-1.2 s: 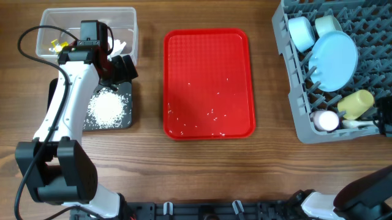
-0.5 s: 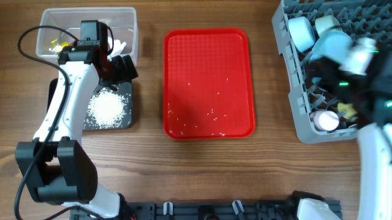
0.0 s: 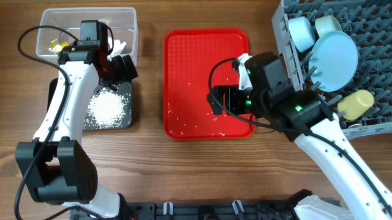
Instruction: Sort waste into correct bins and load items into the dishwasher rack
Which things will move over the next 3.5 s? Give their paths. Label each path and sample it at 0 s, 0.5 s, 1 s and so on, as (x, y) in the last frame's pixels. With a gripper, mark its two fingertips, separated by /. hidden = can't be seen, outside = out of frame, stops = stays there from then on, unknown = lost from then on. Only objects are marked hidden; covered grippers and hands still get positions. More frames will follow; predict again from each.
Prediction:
robot's left gripper: (103, 85)/(132, 74) (103, 85)/(132, 74) (103, 85)/(132, 74) (103, 85)/(132, 74) (103, 85)/(132, 74) (113, 58)/(142, 48) (107, 108)/(136, 102) (107, 120)/(135, 117)
robot's right gripper: (208, 97)/(237, 95) (221, 91)/(247, 66) (260, 116)/(293, 104) (260, 120)/(293, 109) stops

